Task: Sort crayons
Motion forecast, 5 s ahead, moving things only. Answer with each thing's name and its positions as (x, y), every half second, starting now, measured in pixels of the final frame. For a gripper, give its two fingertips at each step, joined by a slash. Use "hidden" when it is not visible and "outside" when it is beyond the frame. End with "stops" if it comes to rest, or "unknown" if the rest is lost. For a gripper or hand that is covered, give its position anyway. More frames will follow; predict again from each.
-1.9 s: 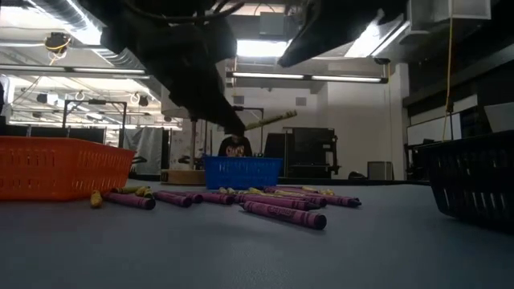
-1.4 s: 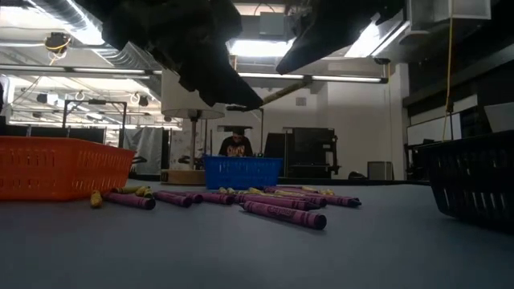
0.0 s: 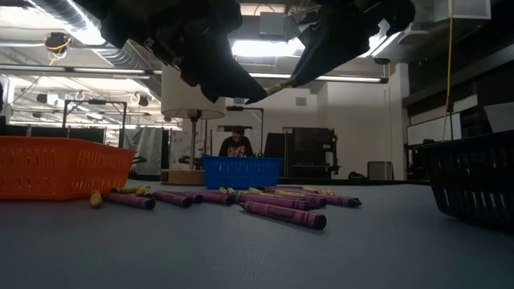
yellow crayon: (283, 85) (283, 85) (304, 89) (422, 102) (510, 107) (511, 112) hidden hidden hidden hidden hidden
yellow crayon: (96, 198) (96, 198) (96, 198) (96, 198) (96, 198) (96, 198) (96, 198) (96, 198) (96, 198) (83, 199) (48, 199)
robot's left gripper: (262, 92)/(262, 92) (262, 93)/(262, 92) (261, 97)/(259, 90) (260, 99)/(257, 89) (260, 99)/(257, 90) (250, 107)/(244, 98) (180, 154)/(161, 147) (146, 167)/(117, 163) (143, 202)/(115, 203) (134, 203)/(126, 203) (137, 201)/(135, 201)
robot's right gripper: (296, 82)/(291, 84) (294, 83)/(293, 84) (307, 89)/(306, 90) (455, 71)/(449, 78) outside outside outside/(512, 91) outside/(509, 93) outside/(485, 97) stops

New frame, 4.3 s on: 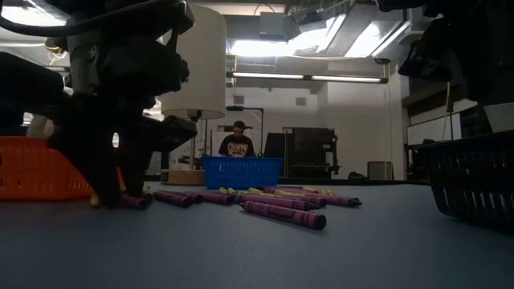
purple crayon: (125, 201) (123, 201) (156, 180) (212, 147) (237, 139) (236, 144) hidden hidden hidden hidden hidden
yellow crayon: (96, 198) (62, 199) (48, 199) stops
robot's left gripper: (136, 204)/(119, 204) (135, 202)/(133, 202) (162, 180)/(160, 181) (232, 136)/(231, 136) (255, 136)/(255, 136) (245, 143)/(245, 143) (254, 134)/(254, 135) stops
robot's right gripper: outside/(484, 97) outside/(484, 97) outside/(482, 96) (498, 45)/(461, 79) (472, 57)/(442, 85) (387, 84)/(377, 97) (350, 75)/(346, 85) (324, 84)/(326, 89) (323, 124)/(327, 127) (330, 188)/(333, 184) (330, 193)/(334, 189)

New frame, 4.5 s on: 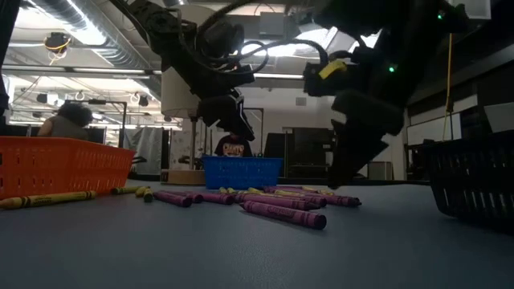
purple crayon: (328, 199) (330, 199) (332, 199) (333, 198) (330, 196) (315, 182) (290, 148) (269, 137) (249, 132) hidden hidden
purple crayon: (277, 202) (277, 202) (277, 202) (277, 202) (275, 202) (266, 203) (250, 204) stops
robot's left gripper: (254, 134)/(253, 137) (254, 134)/(253, 137) (254, 134)/(253, 137) (254, 134)/(253, 137) (254, 134)/(253, 137) (246, 121)/(246, 126) (214, 86)/(212, 89) (174, 80)/(169, 76) (161, 66)/(152, 57) (133, 45)/(119, 30) (83, 45)/(69, 25)
robot's right gripper: (330, 188)/(333, 184) (330, 193)/(334, 189) (332, 209)/(337, 204) (333, 210)/(336, 206) (335, 209)/(335, 209) (316, 182)/(316, 181) (294, 147)/(294, 147) (280, 139)/(280, 138) (255, 133)/(255, 133) stops

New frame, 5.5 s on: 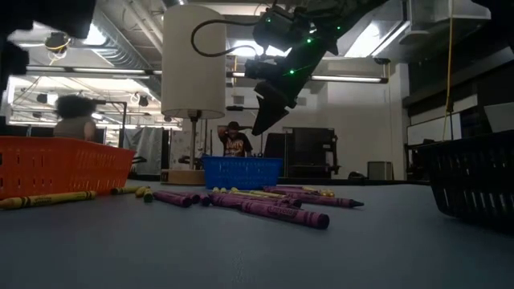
yellow crayon: (48, 199) (48, 199) (48, 199) (48, 199) (48, 199) (49, 199) (58, 200) (64, 177) (83, 111) (89, 91) hidden
robot's left gripper: outside (7, 180)/(16, 178) (41, 184)/(54, 182) (20, 186)/(30, 185) (44, 183)/(57, 180) (34, 208)/(47, 208) (35, 209)/(38, 209) (37, 189)/(37, 189) (75, 96)/(76, 95) (61, 101)/(61, 101) (71, 103)/(72, 103)

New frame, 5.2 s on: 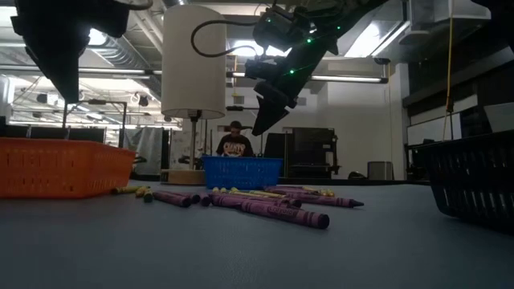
purple crayon: (286, 189) (286, 189) (286, 189) (286, 189) (286, 189) (286, 189) (286, 189) (290, 187) (297, 164) (269, 125) (243, 130)
robot's left gripper: (71, 103)/(72, 102) (99, 99)/(99, 99) (118, 93)/(117, 93) (122, 92)/(122, 91) (123, 91)/(123, 91) (124, 91)/(124, 90) (128, 89)/(129, 89) stops
robot's right gripper: (254, 133)/(257, 133) (252, 133)/(255, 136) (292, 152)/(292, 153) (298, 174)/(299, 173) (291, 185)/(292, 184) (294, 190)/(294, 189) (294, 189)/(294, 189) (295, 189)/(295, 189) (309, 163)/(309, 163) (288, 123)/(288, 123) (248, 126)/(248, 126)

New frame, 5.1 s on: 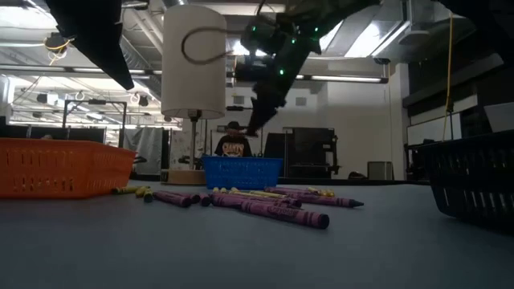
robot's left gripper: (130, 88)/(131, 88) (131, 87)/(132, 87) (136, 84)/(138, 85) (159, 76)/(161, 75) (177, 74)/(178, 72) (184, 72)/(185, 70) (186, 75)/(188, 73) stops
robot's right gripper: (247, 134)/(247, 134) (248, 149)/(249, 148) (256, 152)/(258, 151) (294, 133)/(294, 133) (328, 117)/(325, 119) (344, 138)/(340, 139) (334, 161)/(325, 161) (333, 175)/(323, 172) (333, 176)/(323, 173) (332, 178)/(323, 175) (332, 196)/(322, 192)

